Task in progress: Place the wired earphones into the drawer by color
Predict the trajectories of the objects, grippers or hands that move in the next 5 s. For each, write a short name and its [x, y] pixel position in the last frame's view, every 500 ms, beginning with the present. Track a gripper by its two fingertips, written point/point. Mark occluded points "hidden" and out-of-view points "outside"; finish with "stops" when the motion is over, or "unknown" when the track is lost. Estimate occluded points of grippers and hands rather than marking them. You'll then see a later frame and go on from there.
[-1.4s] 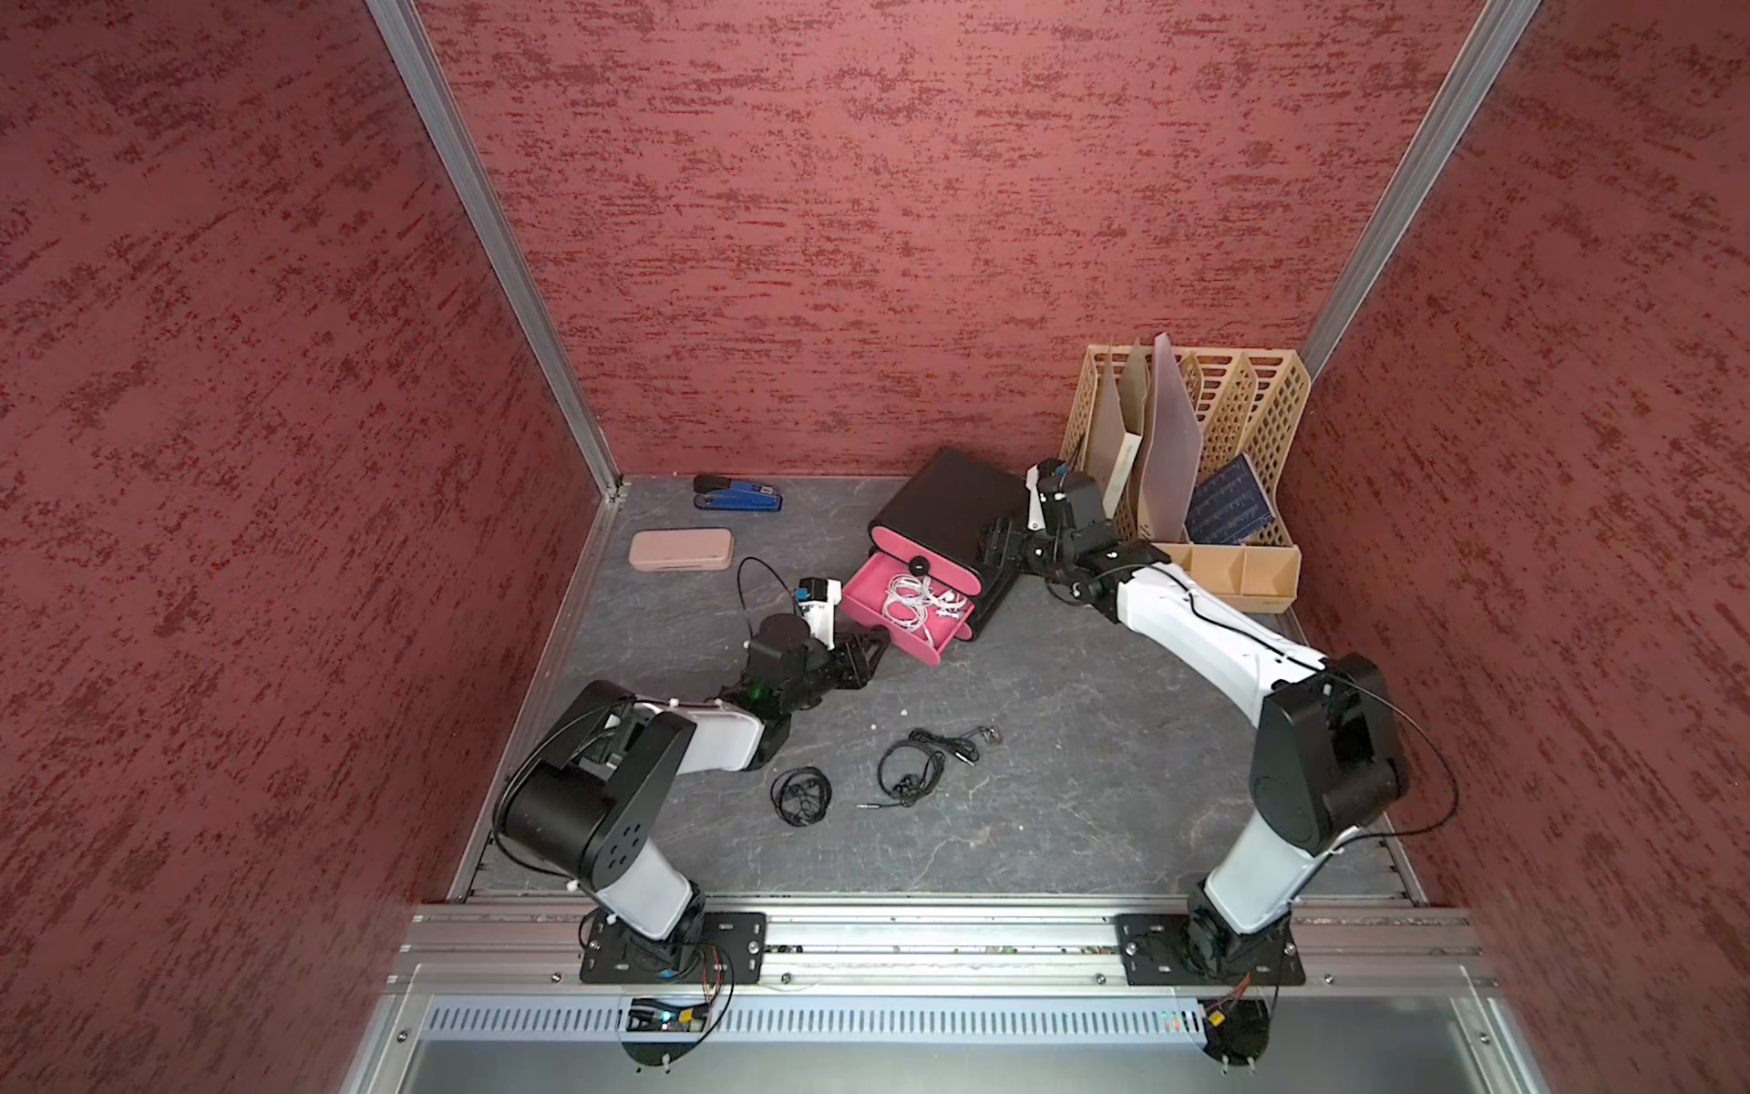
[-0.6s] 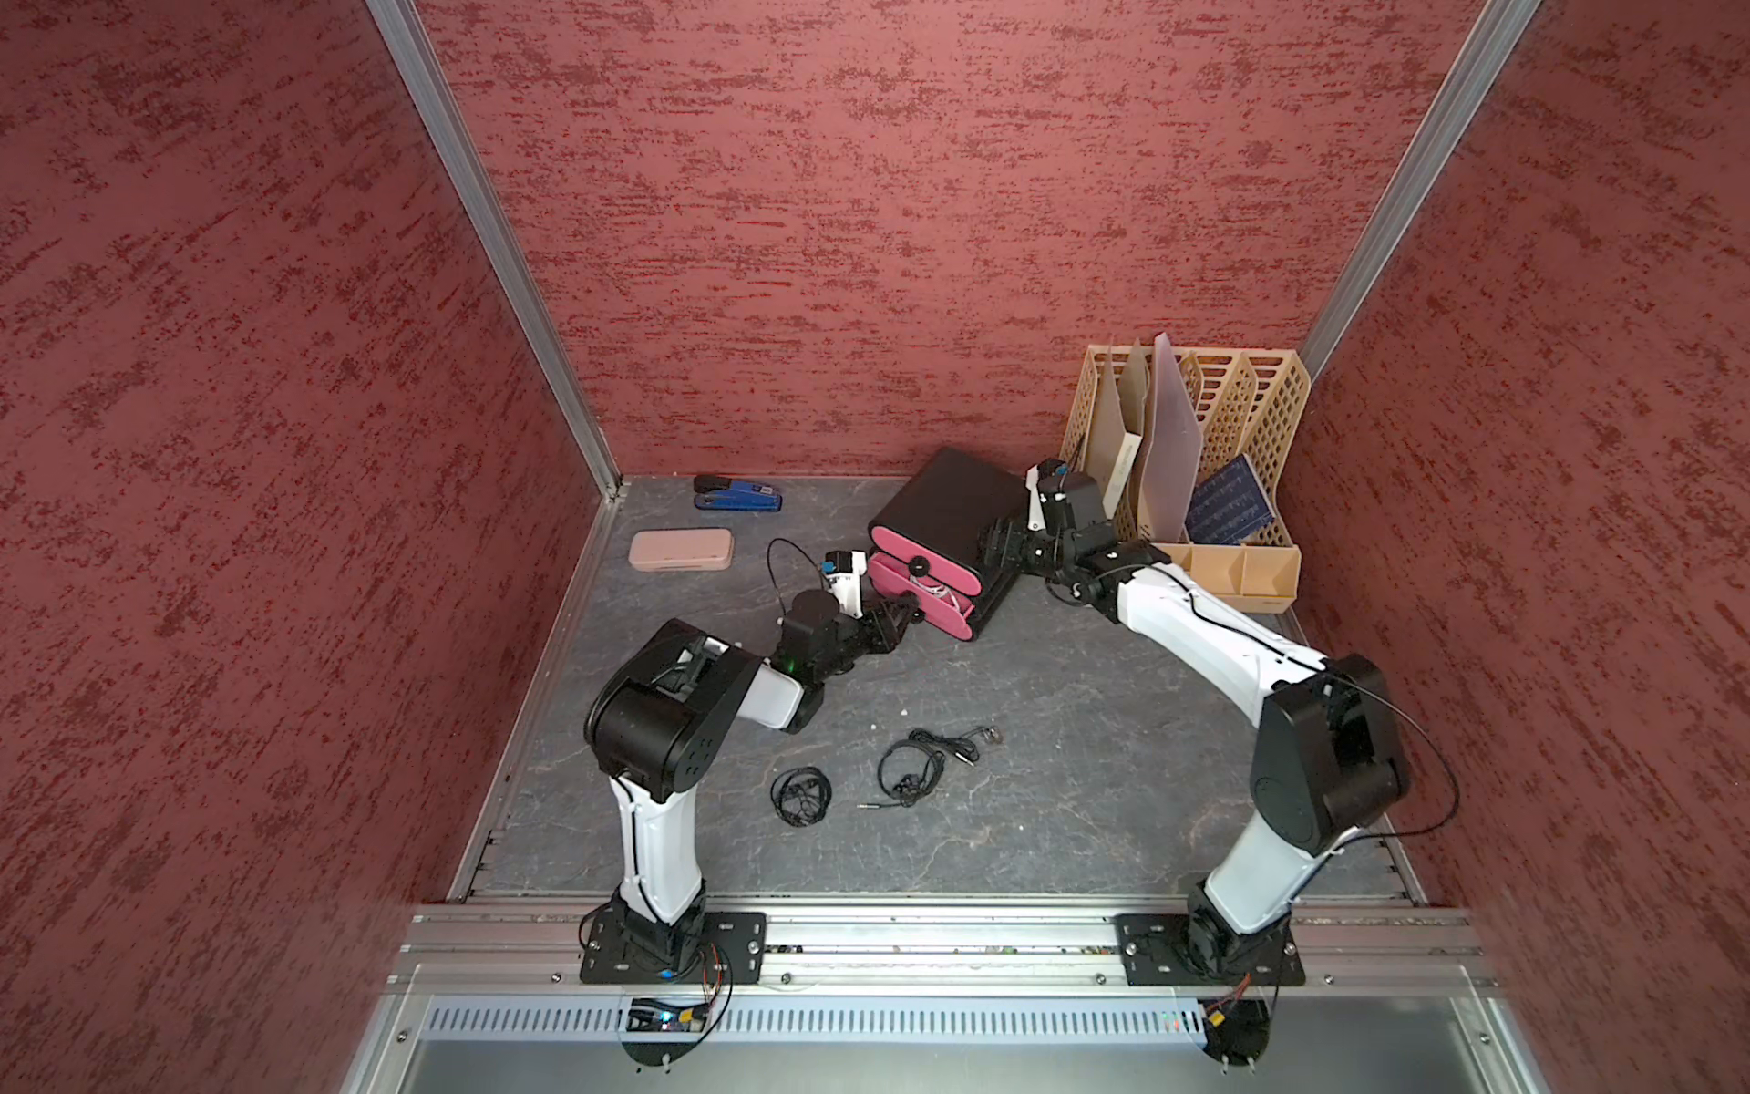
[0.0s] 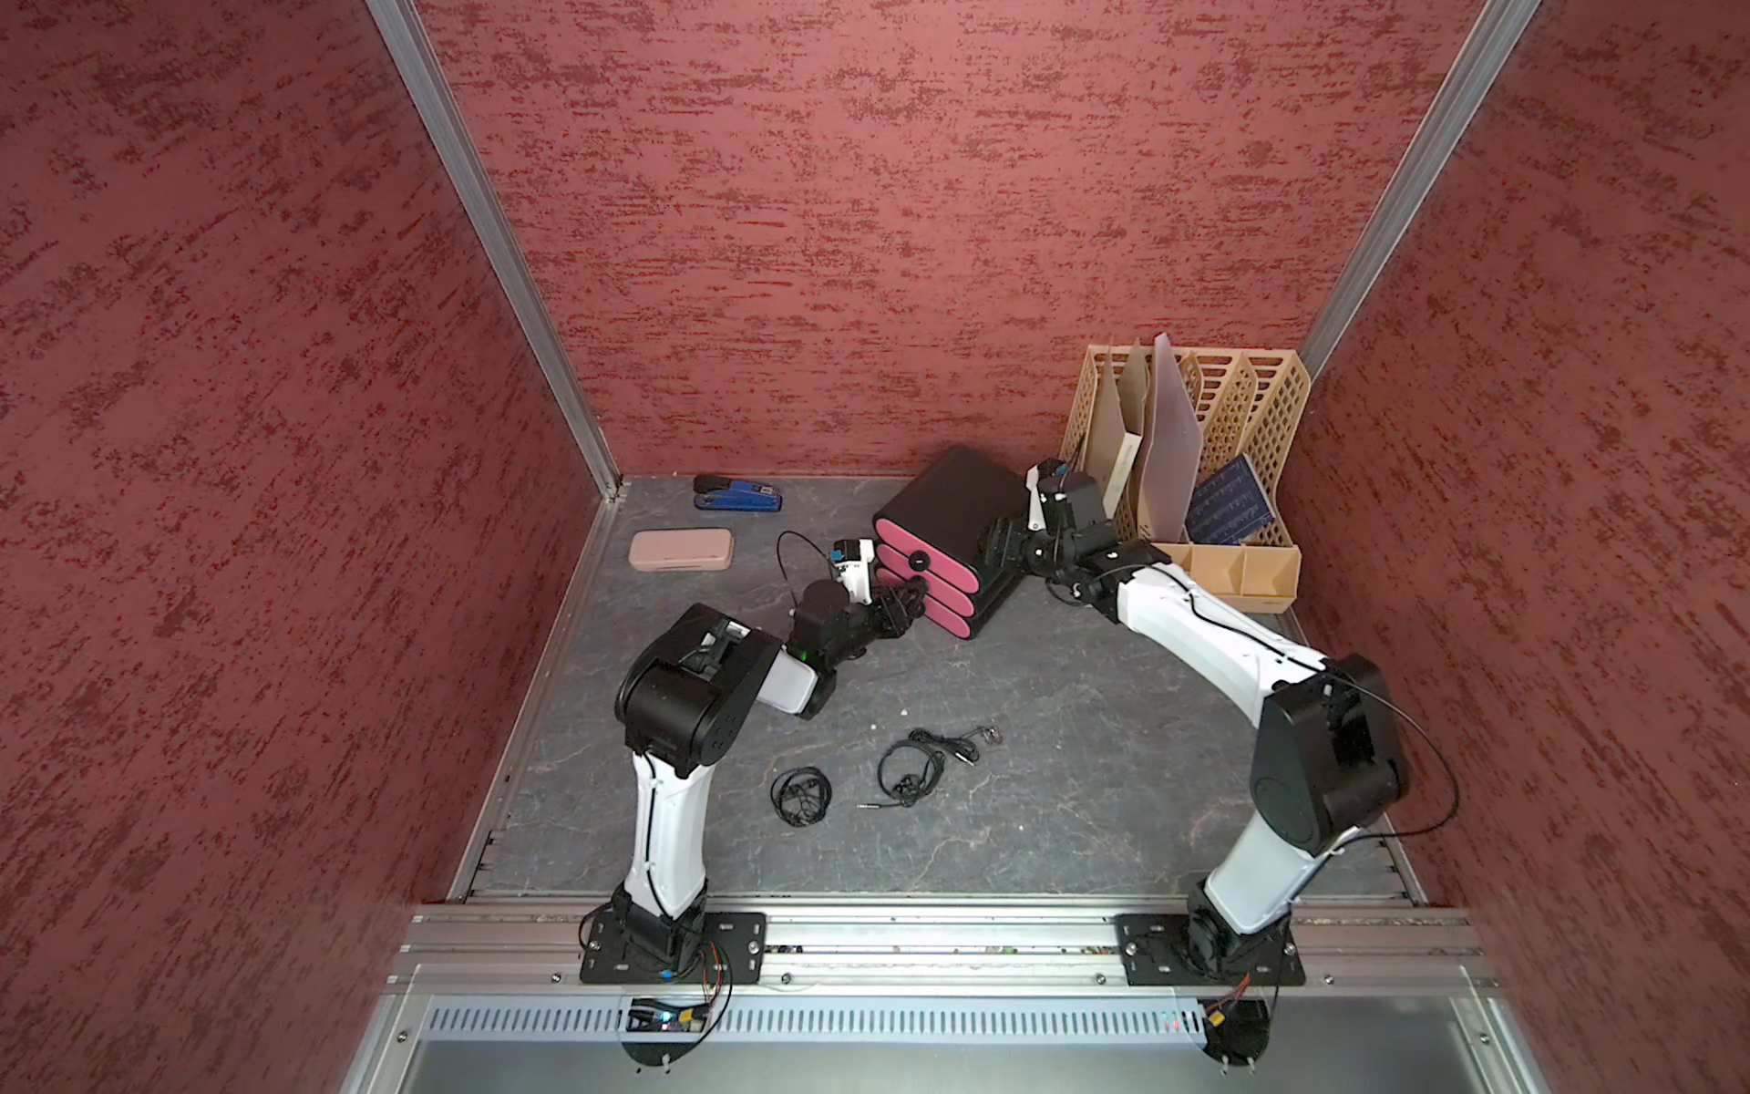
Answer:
pink bottom drawer: [946, 583] [946, 583] [946, 583] [946, 583] [946, 583] [946, 583] [930, 596] [902, 621] stops
robot's left gripper: [914, 587]/[925, 585] [890, 598]/[910, 594] [896, 601]/[915, 596] [899, 609]/[919, 603] [909, 609]/[925, 603] [914, 611]/[925, 607] [896, 630]/[908, 627] [868, 658]/[880, 654] [852, 659]/[876, 650] [827, 664]/[864, 654] [796, 691]/[858, 687]
robot's right gripper: [983, 536]/[1025, 544] [983, 536]/[1025, 544] [983, 536]/[1025, 544] [983, 536]/[1025, 544] [983, 536]/[1025, 544] [983, 536]/[1025, 544] [983, 536]/[1025, 544] [983, 536]/[1025, 544] [983, 536]/[1025, 544] [996, 559]/[1039, 564] [1003, 624]/[1045, 622]

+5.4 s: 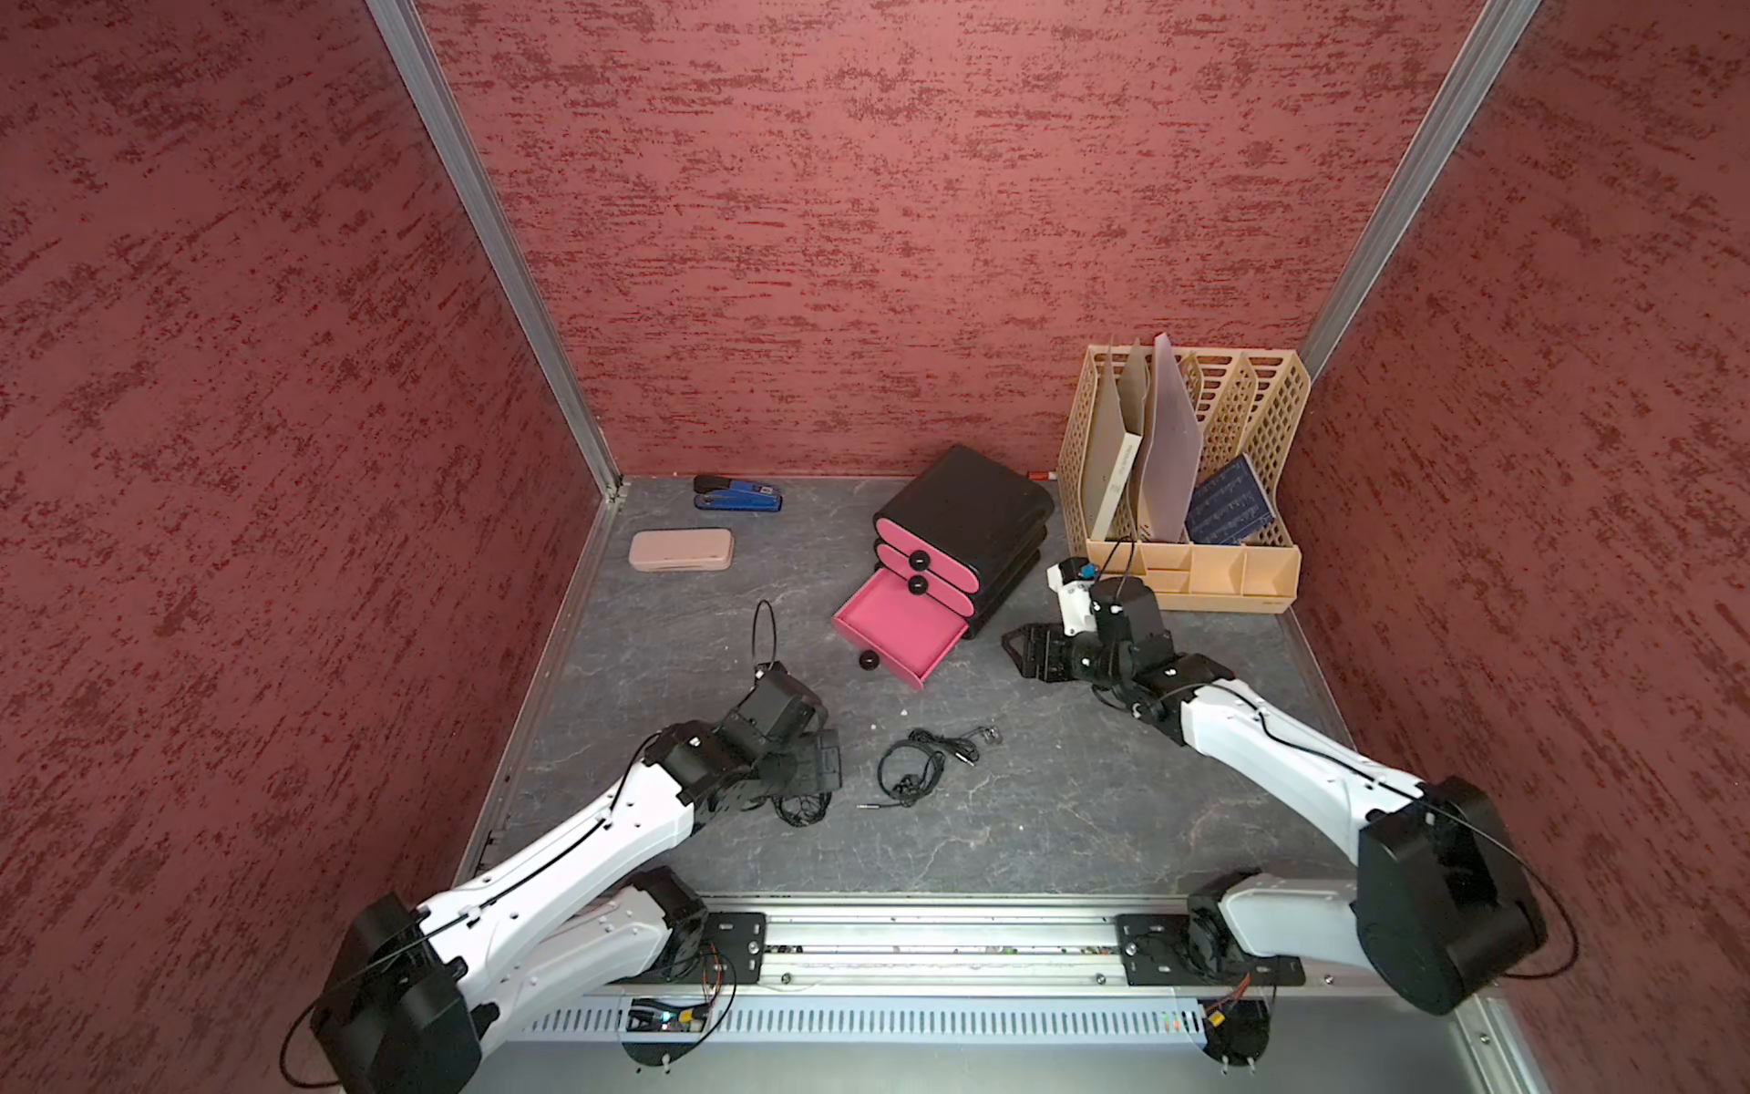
tightly coiled black earphones: [801, 796] [801, 796] [801, 796] [815, 793] [823, 790] [825, 747] [852, 673] [891, 621] stops
robot's left gripper: [767, 768]/[837, 761] [758, 807]/[821, 799] [777, 811]/[815, 805] [790, 807]/[808, 805] [802, 799]/[804, 799] [803, 760]/[805, 760] [832, 677]/[833, 677] [876, 617]/[878, 617] stops

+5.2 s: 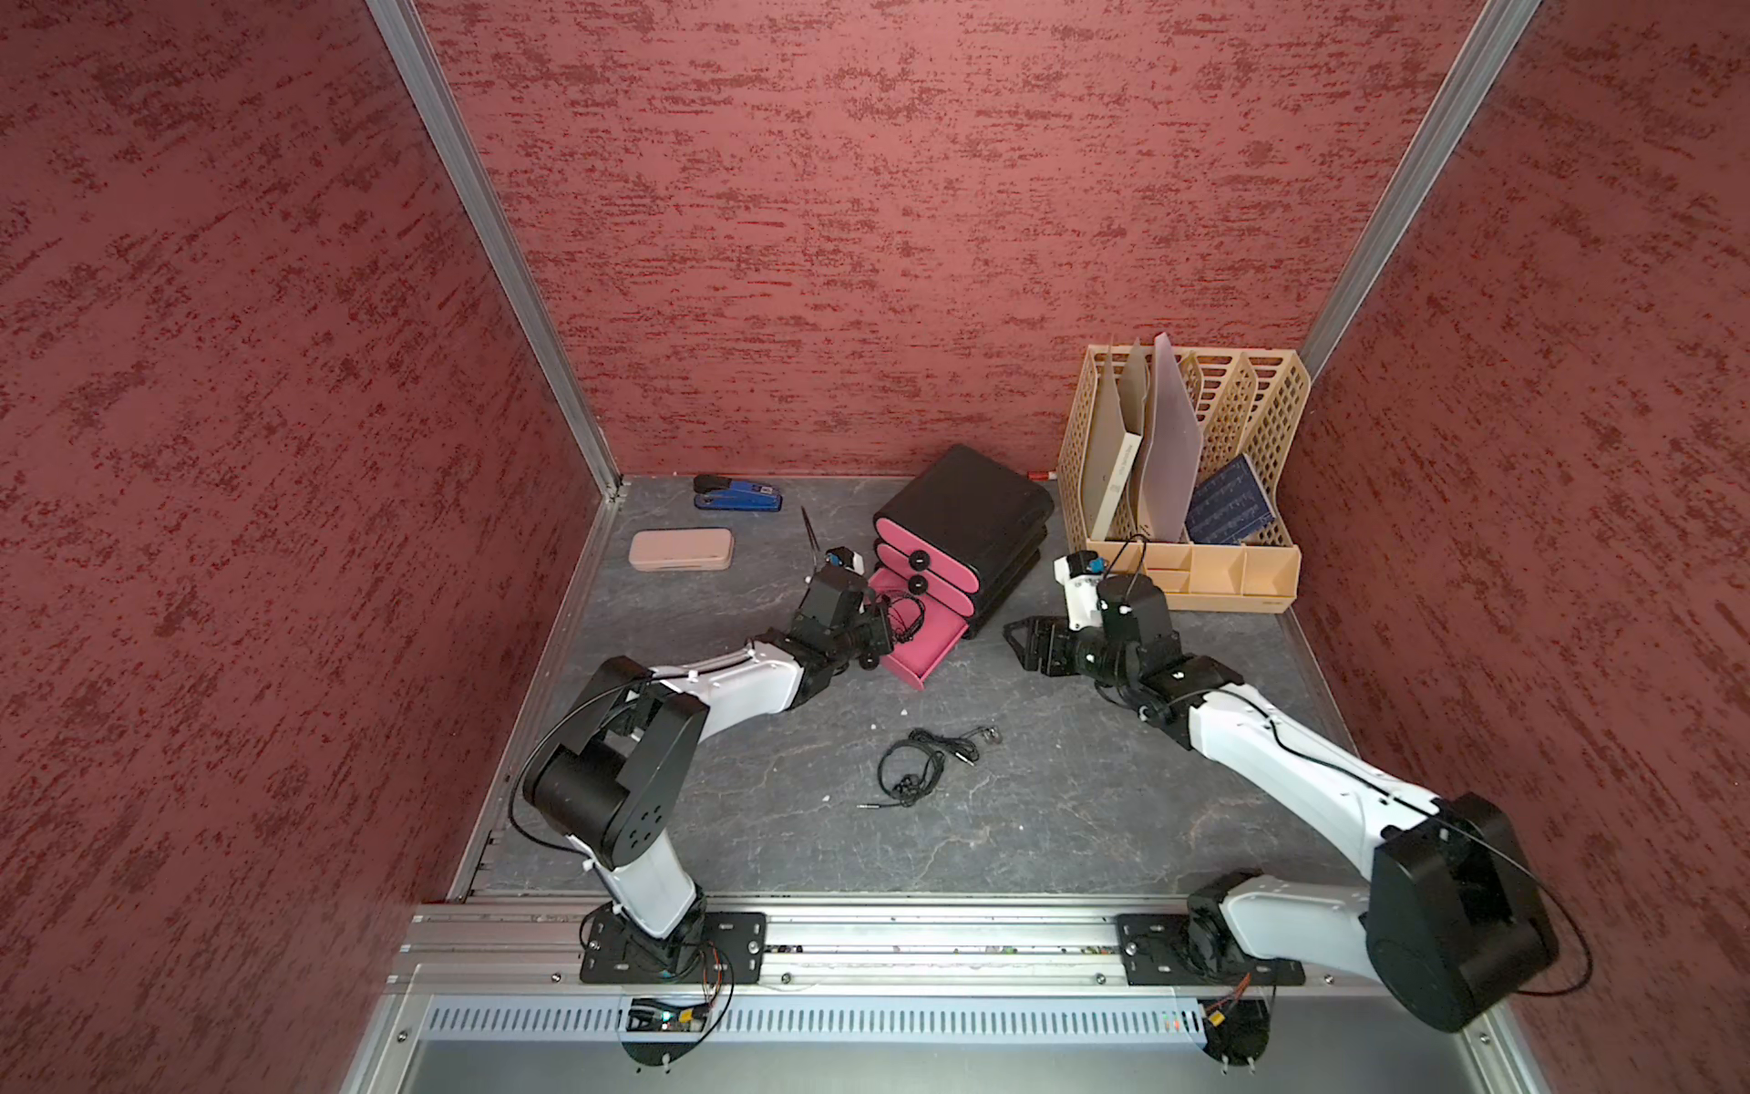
small bundled black earphones: [962, 741] [962, 741] [962, 741] [962, 741] [962, 741] [962, 741] [959, 740] [956, 731] [959, 713] [936, 661] [916, 636]
robot's left gripper: [882, 619]/[883, 619] [873, 626]/[891, 623] [849, 608]/[901, 599] [809, 648]/[867, 645] [789, 676]/[848, 679] stops
robot's right gripper: [1004, 631]/[1044, 629] [1002, 632]/[1041, 629] [973, 657]/[1010, 647] [951, 740]/[981, 720] [963, 777]/[989, 759] [951, 760]/[977, 743] [951, 756]/[967, 745] [958, 751]/[961, 750] [966, 729]/[968, 727] [945, 667]/[947, 666] [914, 627]/[916, 625]

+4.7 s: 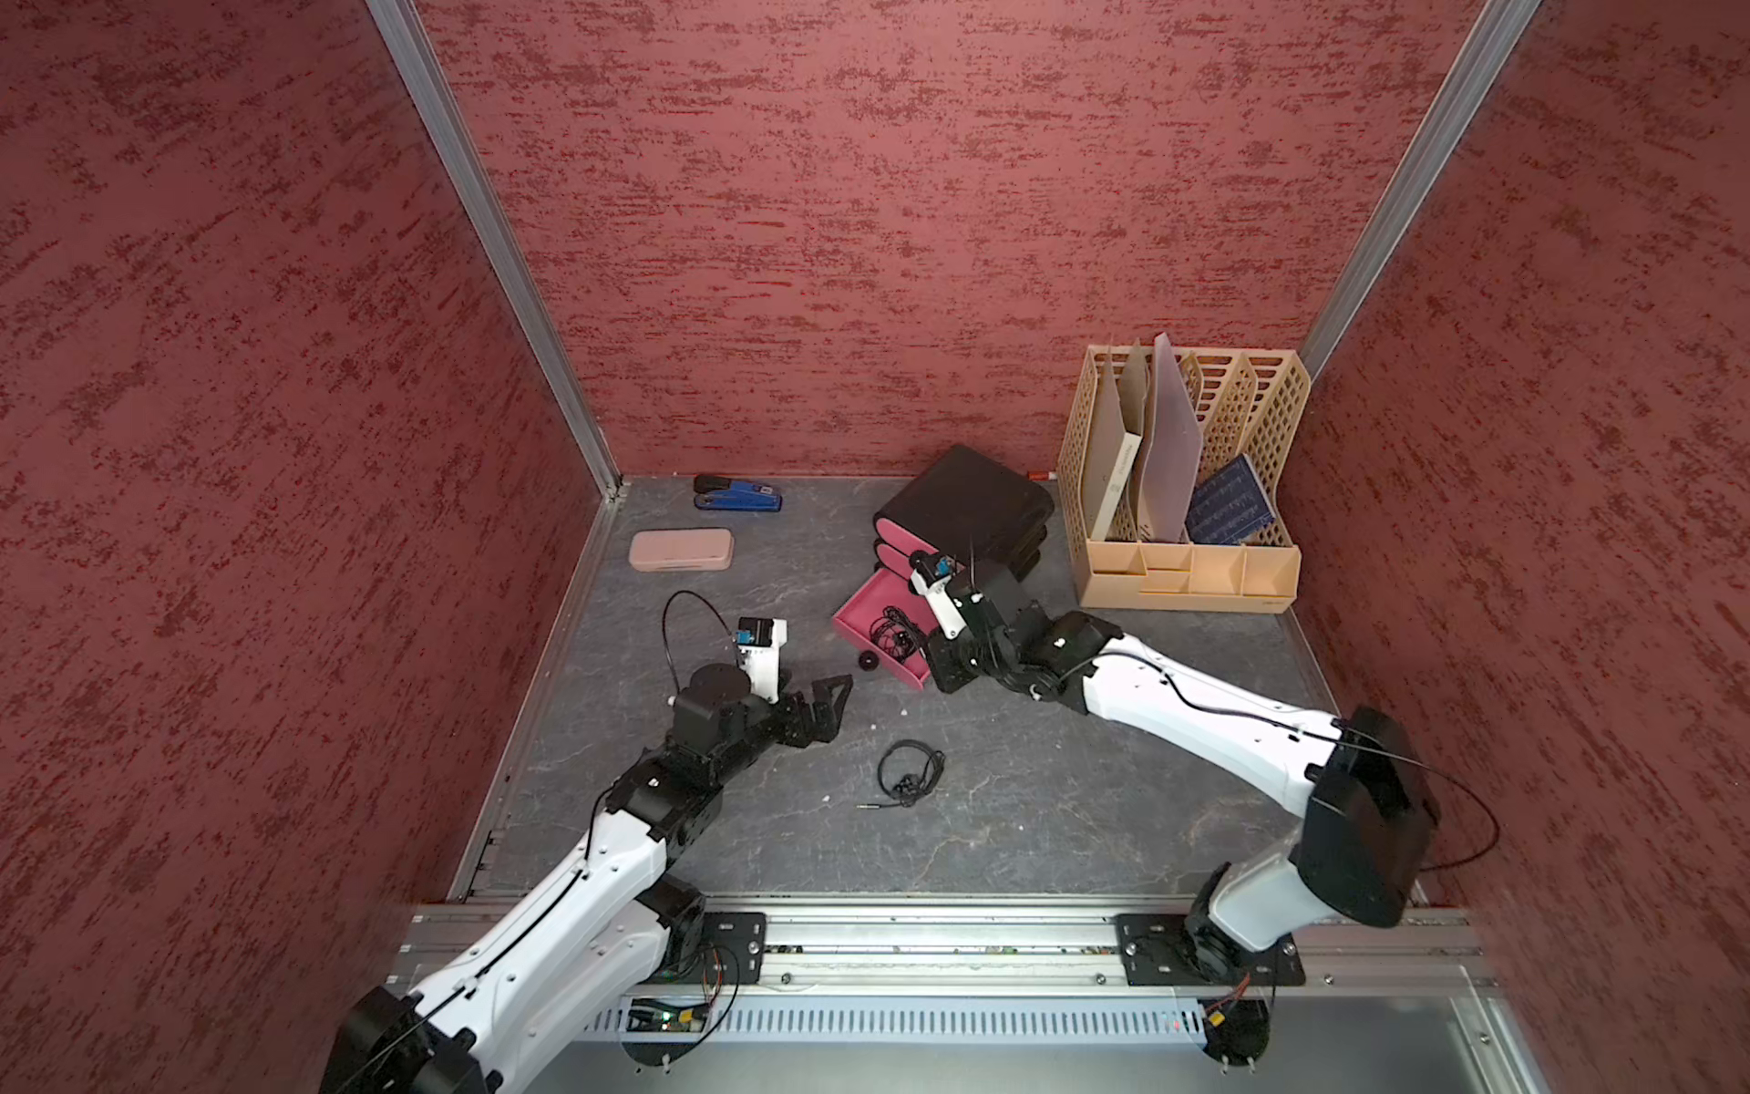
robot's left gripper: [791, 673]/[850, 681] [790, 673]/[848, 681] [789, 672]/[848, 680] [789, 672]/[847, 680] [788, 672]/[847, 680] [814, 692]/[871, 703] [844, 731]/[901, 752] [868, 738]/[908, 756] [882, 741]/[907, 754] [893, 744]/[904, 750] [896, 750]/[898, 751]
robot's right gripper: [926, 646]/[928, 644] [911, 621]/[913, 620] [907, 619]/[910, 618] [890, 623]/[906, 615] [899, 635]/[930, 619] [955, 651]/[990, 635] [990, 674]/[1025, 658] [993, 659]/[1029, 644] stops

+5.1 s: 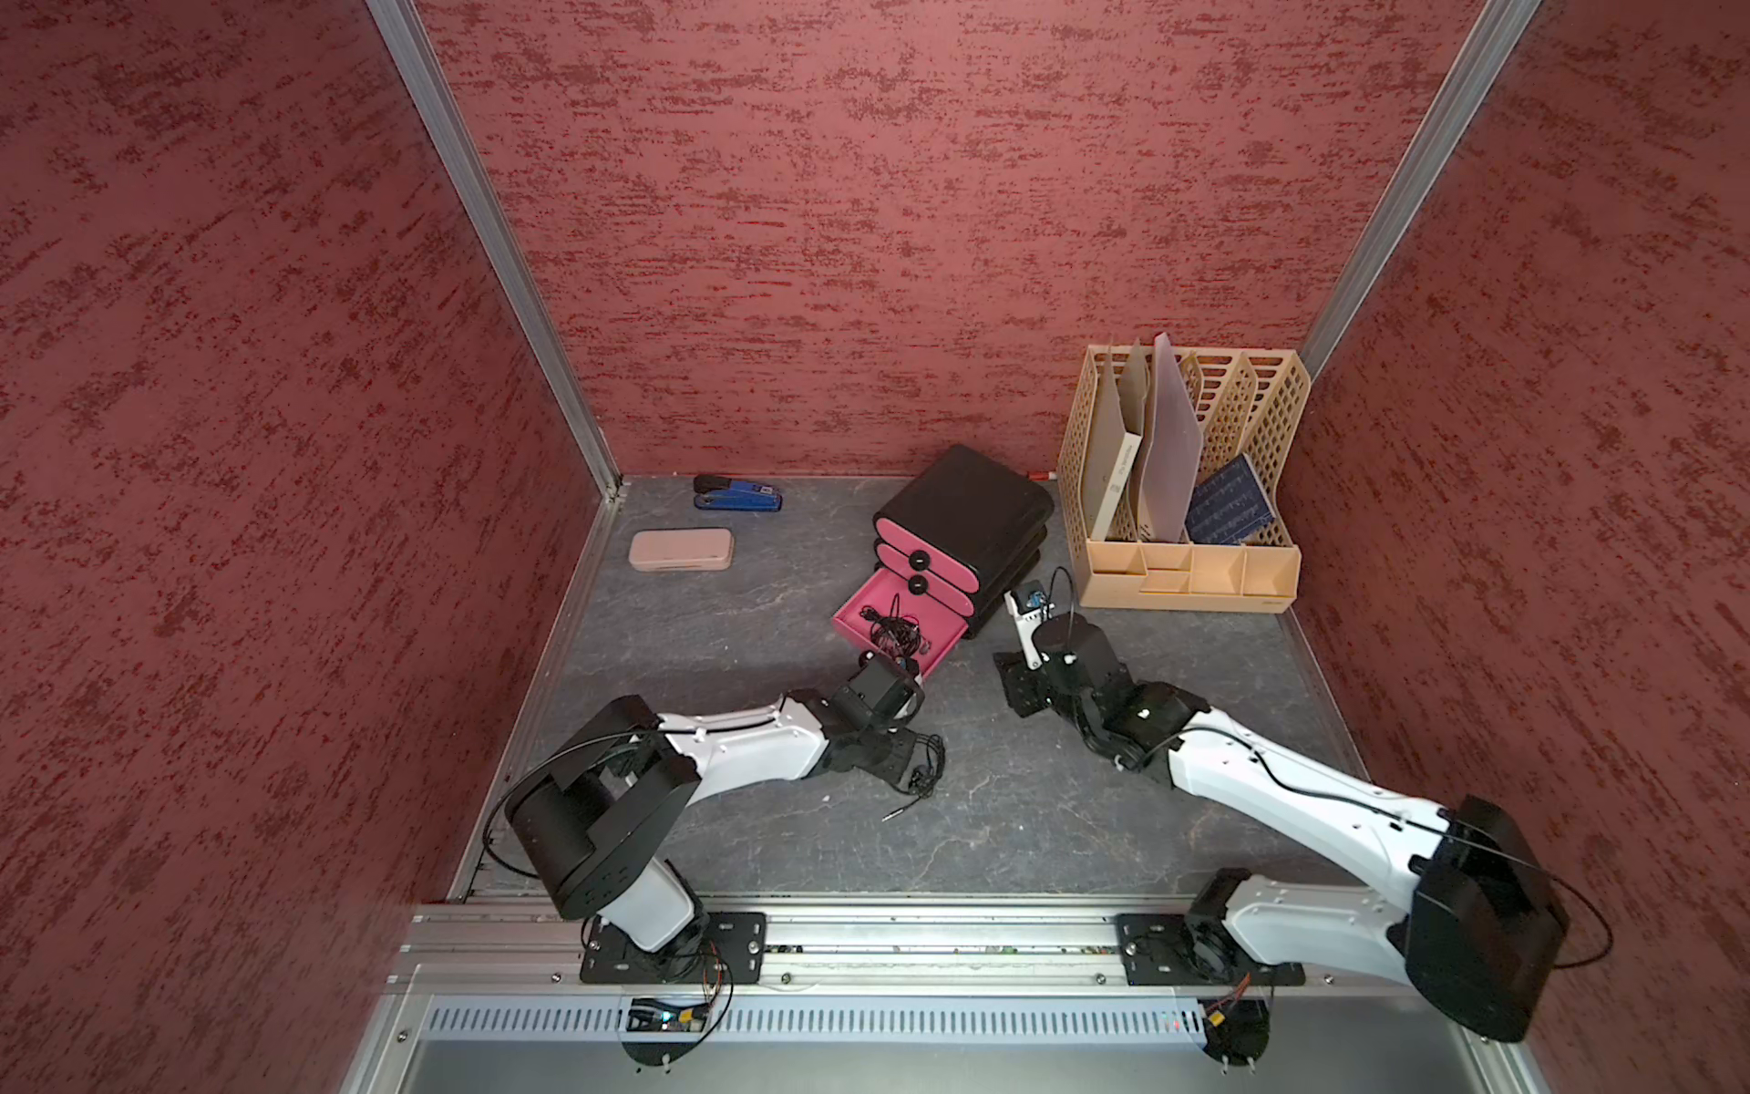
loosely coiled black earphones: [919, 769] [902, 747] [893, 708] [894, 652] [892, 616] [890, 607] [888, 603] [886, 602] [894, 610] stops
robot's left gripper: [896, 750]/[897, 751] [892, 723]/[894, 724] [881, 688]/[882, 689] [876, 633]/[878, 633] [873, 599]/[874, 598] [867, 592]/[869, 591] [871, 596]/[872, 595] [874, 605]/[875, 604] [872, 613]/[873, 612] [879, 611]/[880, 610] [890, 602]/[891, 601]

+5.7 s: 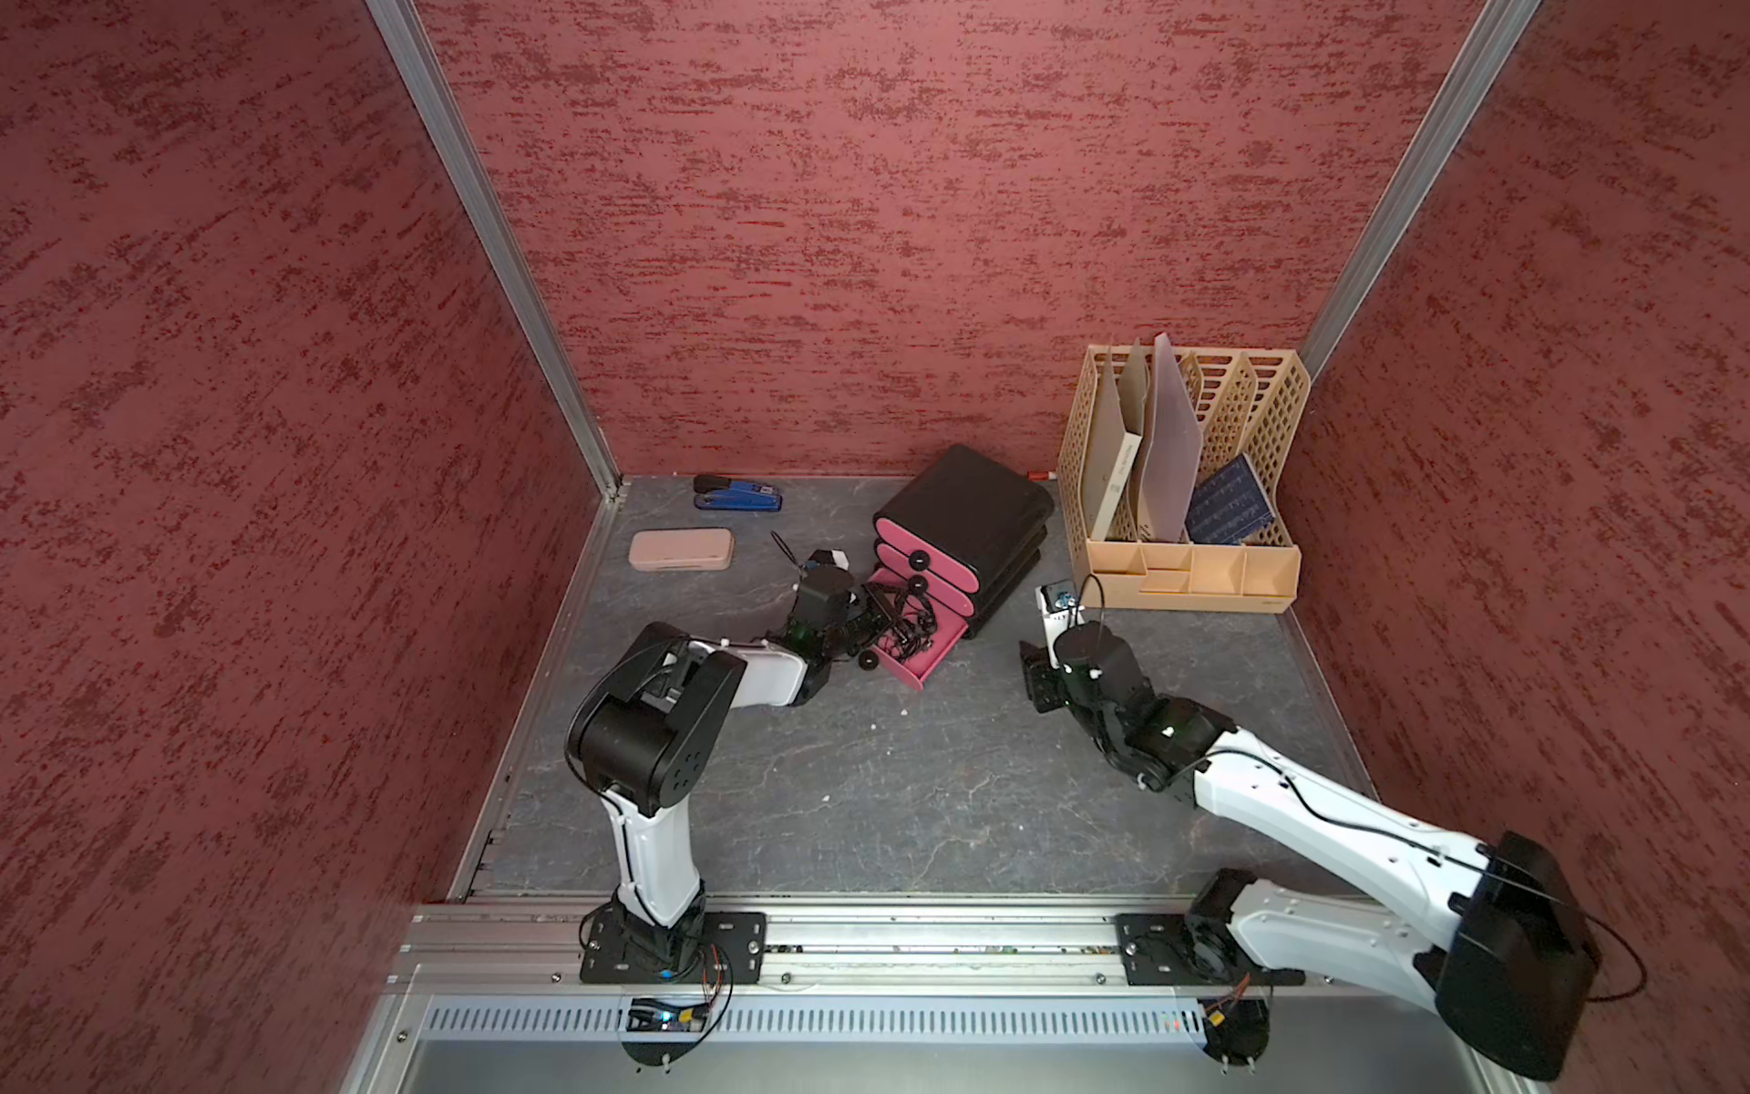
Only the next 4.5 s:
pink bottom drawer: [900, 624] [900, 624] [900, 624] [900, 624] [900, 624] [901, 624] [905, 620] [910, 613] [924, 602] [935, 593]
tightly coiled black earphones: [894, 637] [894, 637] [894, 637] [894, 637] [894, 637] [896, 636] [901, 631] [907, 624] [921, 613] [930, 604]
small bundled black earphones: [891, 629] [891, 629] [891, 629] [891, 629] [891, 629] [893, 627] [898, 623] [904, 616] [918, 606] [927, 599]
robot's left gripper: [891, 605]/[904, 593] [866, 604]/[894, 582] [834, 653]/[880, 639] [829, 673]/[868, 663] [849, 675]/[870, 669] [863, 663]/[876, 659] [868, 659]/[879, 654] [873, 645]/[884, 641] [888, 632]/[900, 628] [901, 619]/[912, 614]

